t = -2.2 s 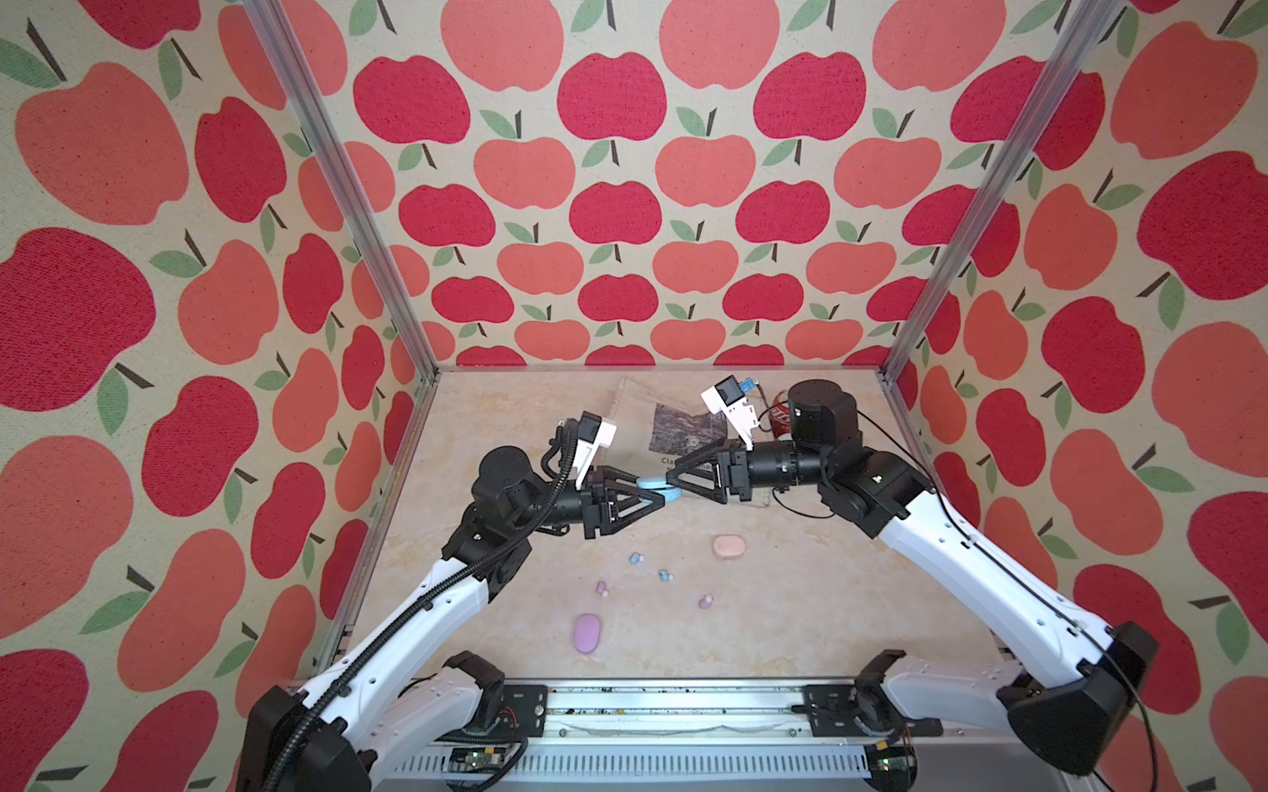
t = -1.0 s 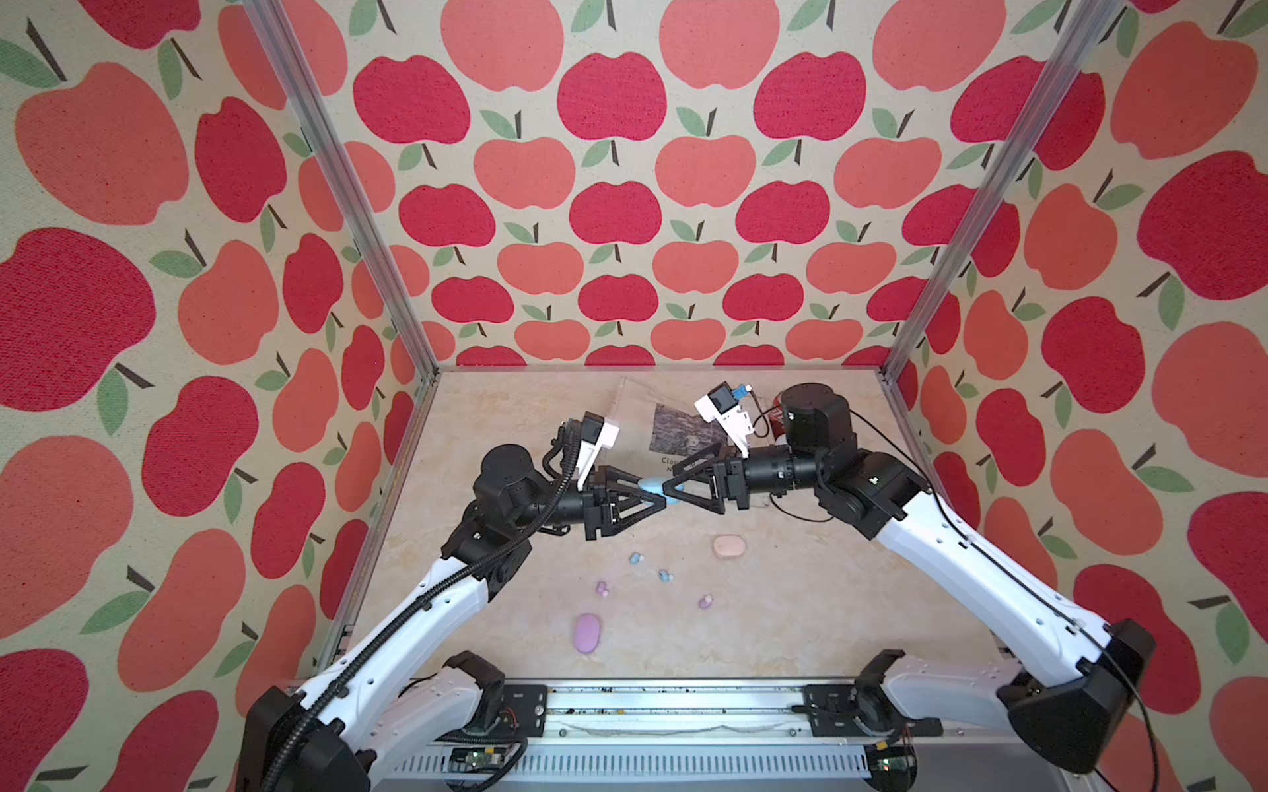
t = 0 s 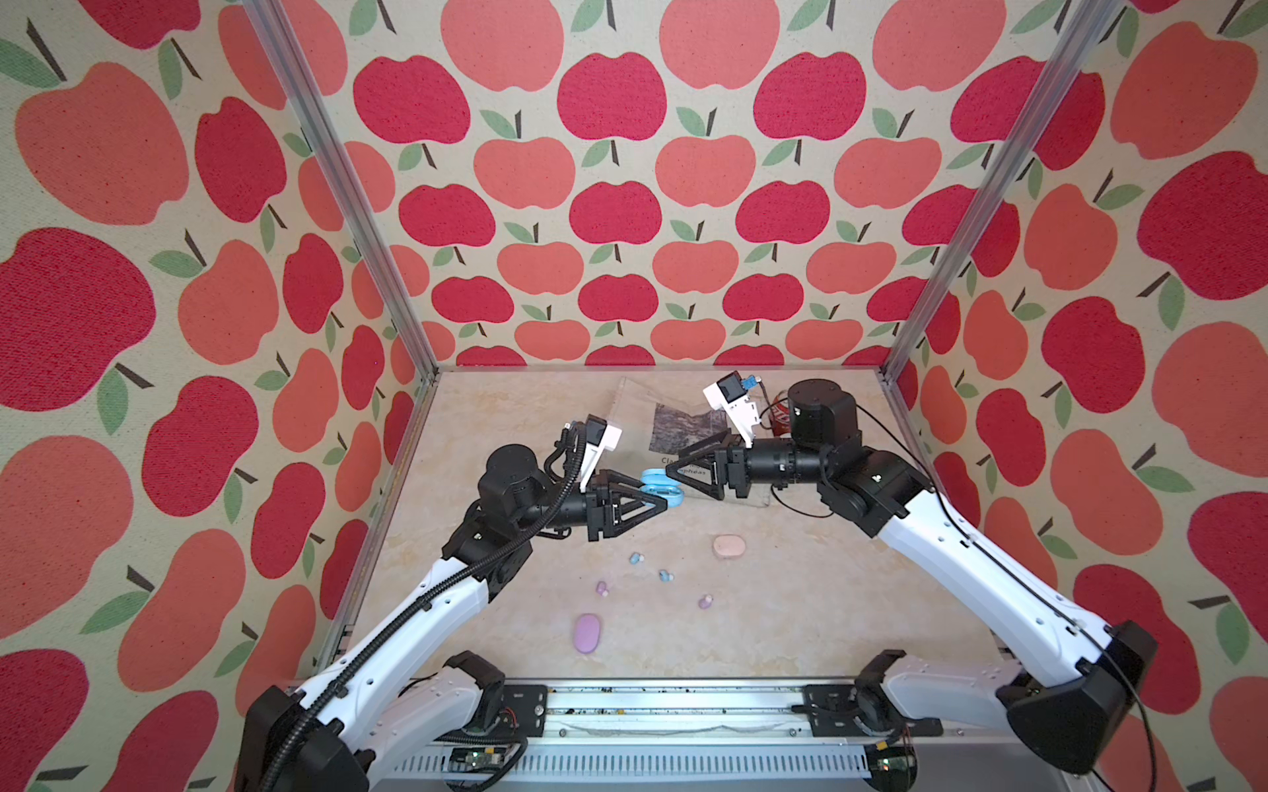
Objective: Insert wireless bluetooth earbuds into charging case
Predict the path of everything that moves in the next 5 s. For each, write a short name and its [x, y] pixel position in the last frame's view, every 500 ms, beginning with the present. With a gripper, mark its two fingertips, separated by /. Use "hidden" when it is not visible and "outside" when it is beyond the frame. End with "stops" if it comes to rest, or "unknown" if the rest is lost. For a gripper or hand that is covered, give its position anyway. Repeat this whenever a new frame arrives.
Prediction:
blue charging case: [662, 487] [665, 490] [667, 488] [669, 483] [669, 486] [661, 502] [657, 506] [651, 505] [627, 493] [603, 506] [589, 518]
robot's left gripper: [662, 494]/[665, 504] [663, 501]/[666, 512] [666, 496]/[669, 507] [667, 495]/[670, 505] [654, 479]/[663, 506] [632, 461]/[648, 494] [643, 484]/[649, 499] [646, 490]/[648, 494] [618, 476]/[622, 480] [585, 490]/[589, 493] [571, 506]/[575, 509]
robot's right gripper: [669, 472]/[682, 458] [672, 466]/[684, 452] [675, 484]/[683, 473] [679, 481]/[680, 479] [683, 479]/[684, 477] [673, 494]/[674, 491] [669, 498]/[670, 495] [664, 499]/[666, 496] [670, 472]/[685, 458] [668, 492]/[690, 490] [650, 560]/[668, 545]

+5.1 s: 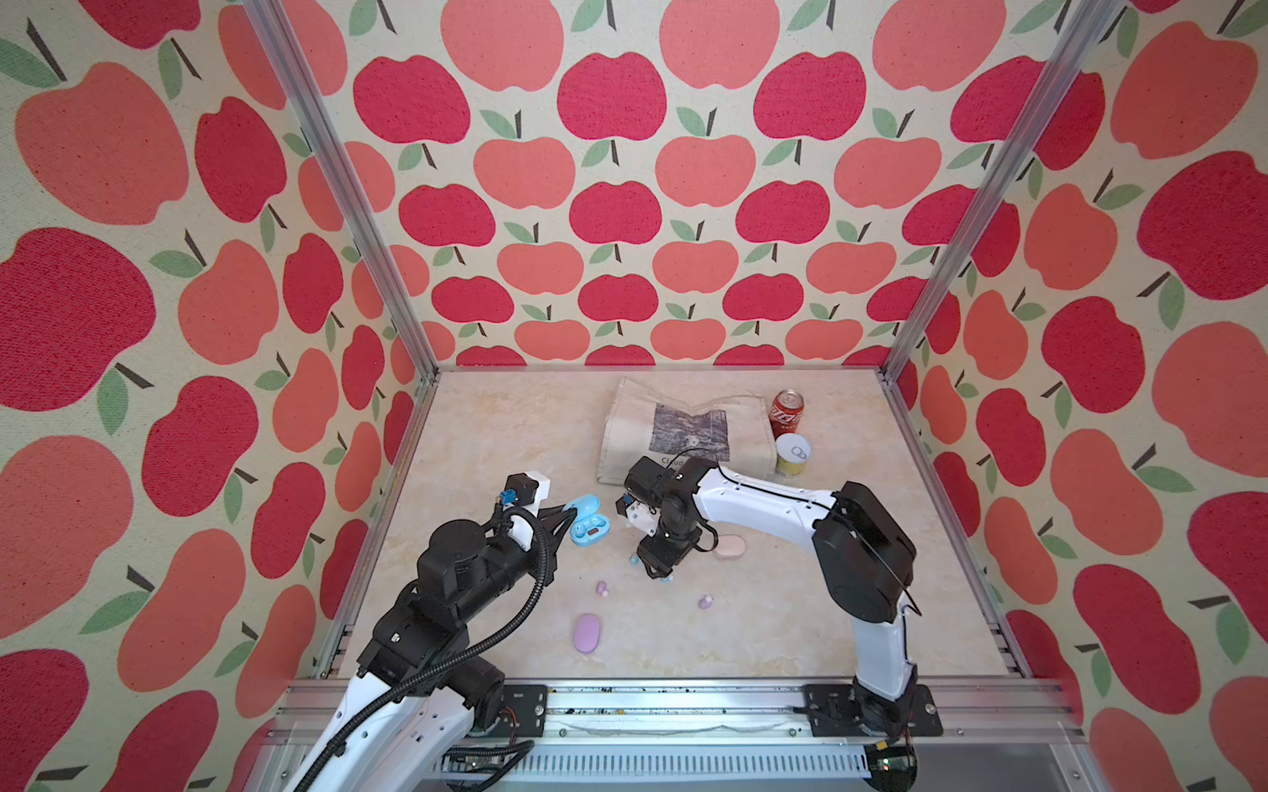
blue charging case: [586, 521] [580, 519] [579, 516] [578, 513] [593, 511] [614, 508] [635, 506] [643, 503] [646, 501] stops
blue earbud: [666, 576] [666, 576] hidden hidden hidden hidden [656, 511] stops
robot's left gripper: [570, 508]/[575, 511] [563, 507]/[568, 510] [562, 506]/[566, 508] [562, 502]/[566, 505] [577, 501]/[582, 504] [620, 497]/[623, 500] [633, 490]/[635, 495] [636, 486]/[638, 491] stops
robot's right gripper: [651, 571]/[668, 554] [653, 573]/[666, 558] [656, 577]/[665, 565] [660, 577]/[663, 572] [653, 560]/[657, 557] [683, 493]/[686, 493] [672, 506]/[673, 506] [652, 507]/[653, 505] [650, 504]/[652, 502] [651, 505]/[655, 502] [650, 498]/[659, 492]

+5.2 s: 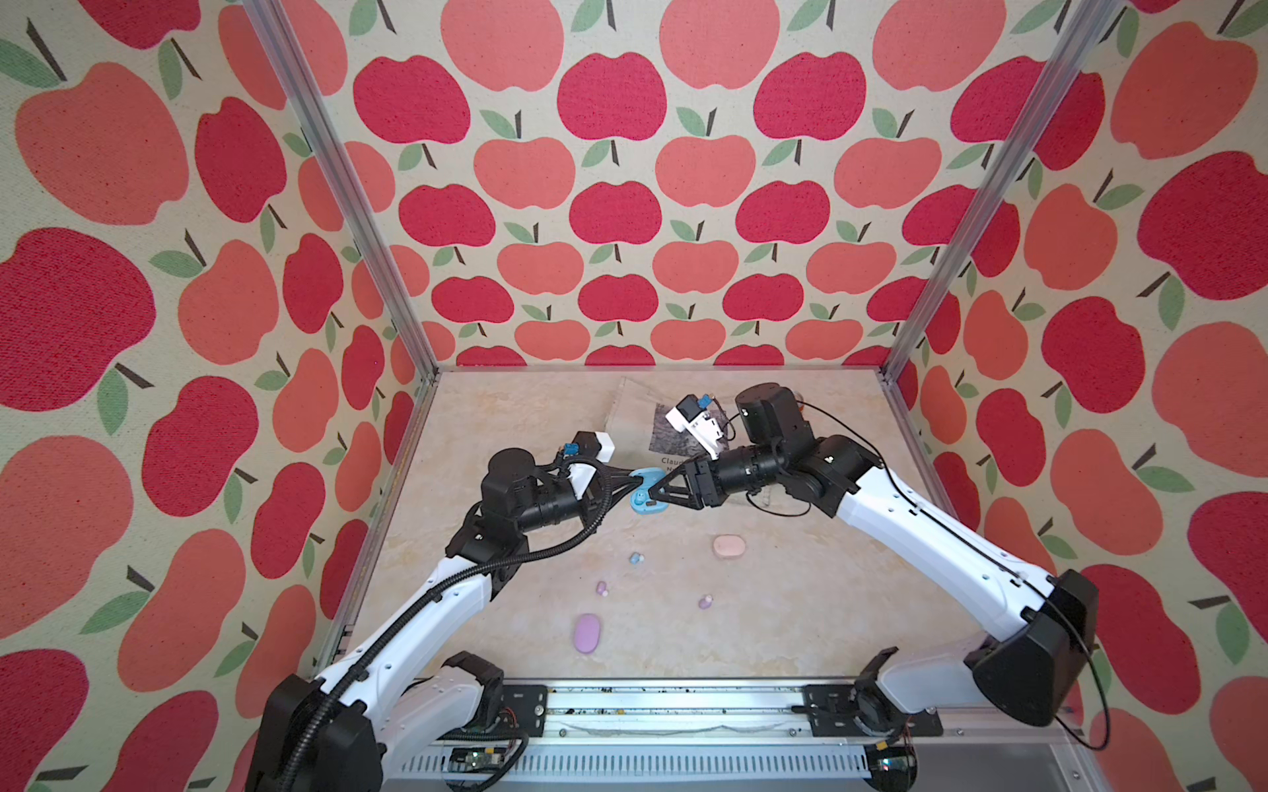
blue charging case: [648, 491] [654, 496] [644, 489] [607, 485] [561, 506] [544, 516] [546, 513] [549, 511] [559, 511] [577, 508] [607, 499]
blue earbud: [652, 503] [659, 508] [651, 498] [615, 490] [571, 509] [554, 518] [556, 515] [559, 513] [569, 514] [587, 512] [617, 503]
robot's left gripper: [640, 476]/[642, 480] [647, 480]/[649, 485] [643, 476]/[645, 481] [575, 466]/[579, 468] [527, 500]/[532, 502] [524, 512]/[529, 514] [527, 507]/[532, 509] [528, 504]/[533, 505] [532, 502]/[537, 504] [563, 501]/[567, 504] [600, 494]/[604, 497]
robot's right gripper: [652, 494]/[662, 487] [662, 475]/[674, 468] [673, 475]/[685, 468] [664, 516]/[682, 516] [627, 534]/[638, 518] [633, 556]/[636, 538] [630, 557]/[632, 539] [631, 548]/[633, 540] [636, 548]/[638, 543] [660, 508]/[664, 505] [657, 480]/[660, 479]

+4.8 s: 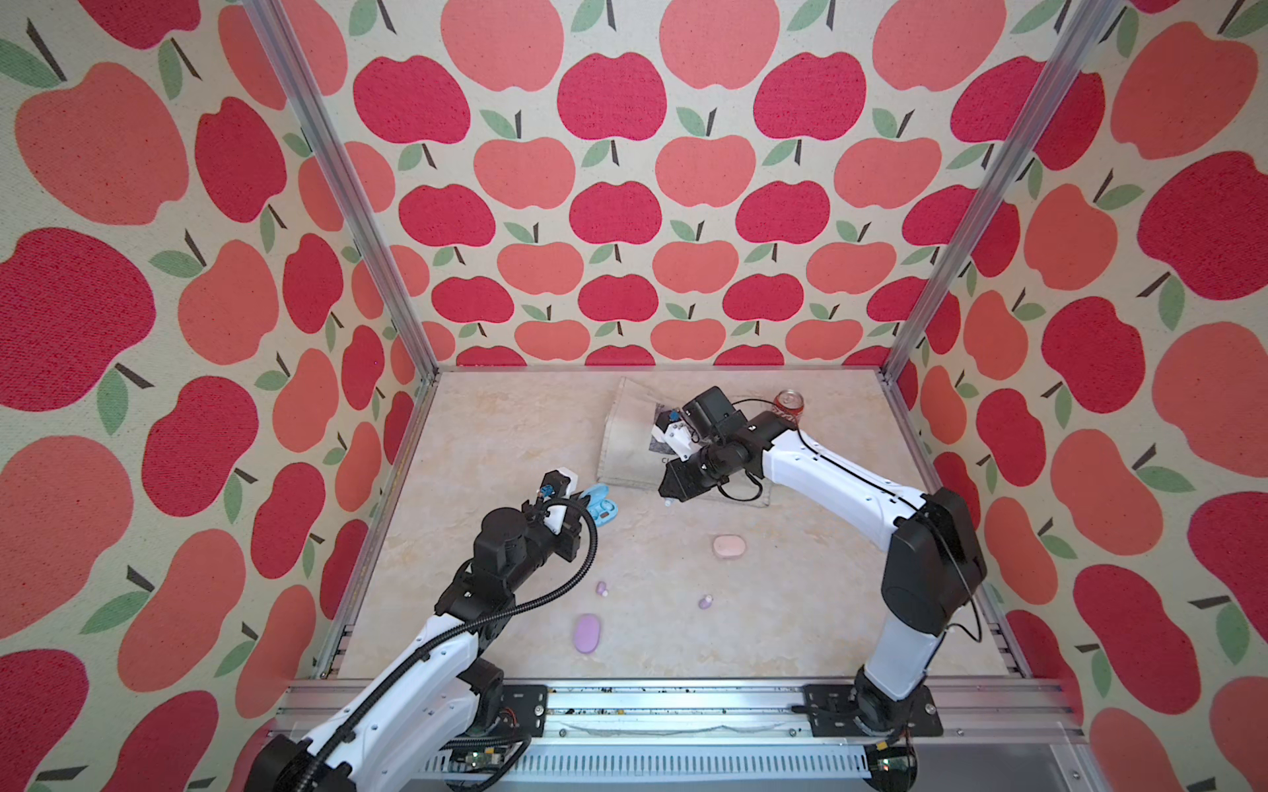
blue charging case: [596, 505] [624, 491] [578, 471] [548, 478] [538, 486] [534, 488] stops
blue earbud: [606, 509] [632, 495] [587, 474] [558, 480] [548, 488] [544, 490] stops
blue earbud: [668, 501] [602, 647] [606, 659] [606, 661] hidden hidden hidden [610, 642] [610, 642] [610, 642] hidden
robot's left gripper: [585, 495]/[589, 498] [610, 481]/[614, 484] [567, 464]/[572, 465] [525, 474]/[530, 474] [520, 483]/[526, 484] [514, 485]/[519, 486] stops
robot's right gripper: [662, 490]/[666, 488] [648, 477]/[650, 477] [637, 537]/[647, 529] [625, 644]/[631, 601] [611, 668]/[618, 620] [607, 669]/[615, 622] [597, 653]/[606, 609] [610, 626]/[622, 587] [632, 620]/[643, 584] [617, 658]/[618, 622] [610, 655]/[610, 626]

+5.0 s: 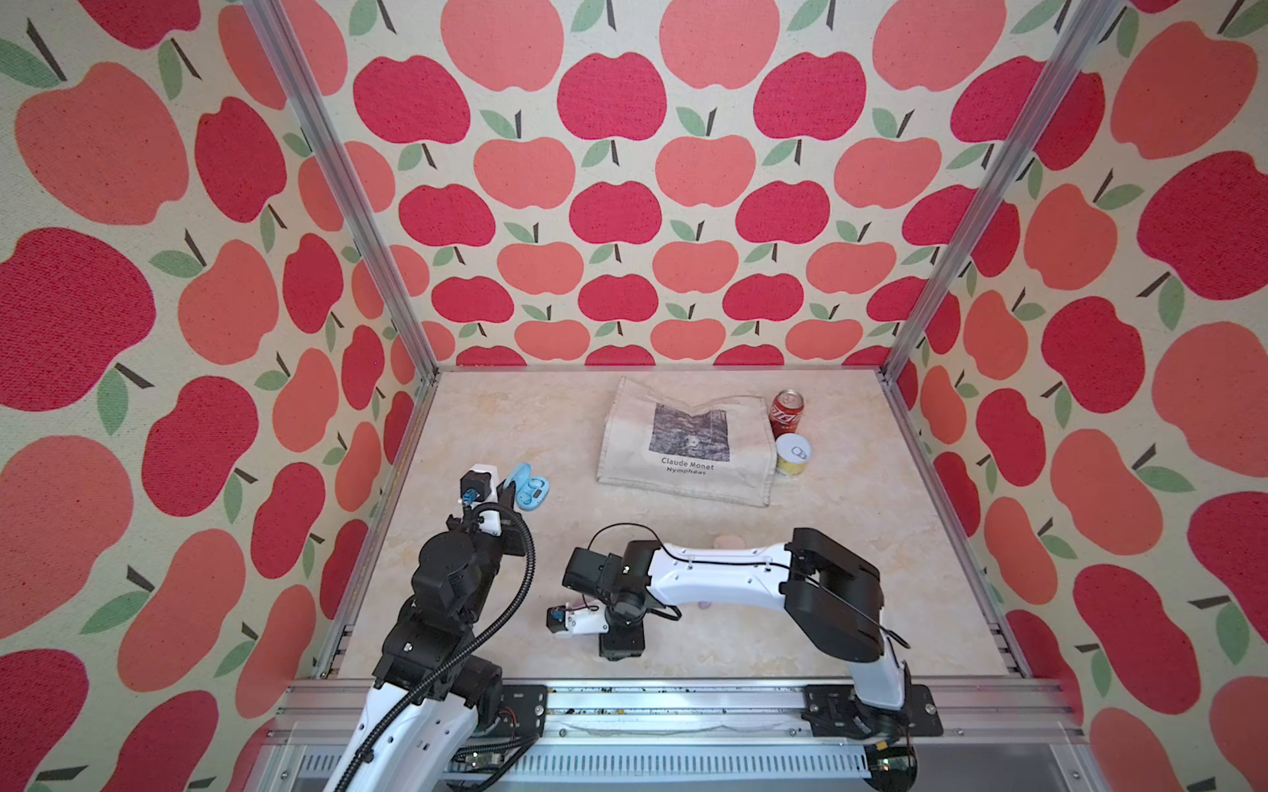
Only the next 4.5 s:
blue charging case: [527, 485] [525, 483] [532, 483] [565, 471] [603, 468] [620, 461] stops
blue earbud: [537, 487] [535, 485] [542, 485] [575, 473] [613, 470] [630, 463] hidden hidden hidden hidden
blue earbud: hidden hidden hidden hidden [650, 451] [626, 458] [617, 461] stops
robot's left gripper: [507, 484]/[513, 484] [506, 481]/[511, 482] [507, 480]/[513, 481] [548, 464]/[553, 466] [590, 458]/[594, 461] [611, 448]/[614, 451] stops
robot's right gripper: [610, 655]/[610, 626] [605, 646]/[604, 631] [606, 640]/[606, 634] [647, 529]/[650, 525] [660, 458]/[663, 457] [627, 456]/[630, 456] [619, 461]/[622, 461] stops

